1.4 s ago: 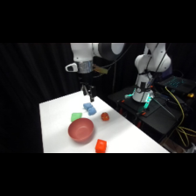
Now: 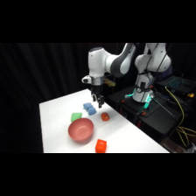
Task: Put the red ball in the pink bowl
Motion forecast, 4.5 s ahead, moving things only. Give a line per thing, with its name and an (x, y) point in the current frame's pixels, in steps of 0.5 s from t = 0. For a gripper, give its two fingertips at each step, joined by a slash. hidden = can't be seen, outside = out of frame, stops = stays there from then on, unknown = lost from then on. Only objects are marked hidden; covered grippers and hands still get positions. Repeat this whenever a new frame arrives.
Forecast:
red knobbly ball: (105, 117) (105, 117) (105, 117) (105, 117) (104, 114) (102, 106) (97, 102) (88, 106) (81, 114) (79, 124)
gripper: (94, 101)/(100, 108) (98, 106)/(103, 113) (102, 112)/(107, 119) (104, 117)/(107, 120) (105, 116)/(105, 117) (102, 108)/(102, 108) (97, 101)/(97, 102) (88, 105)/(88, 106) (81, 114)/(81, 114) (79, 120)/(80, 122)

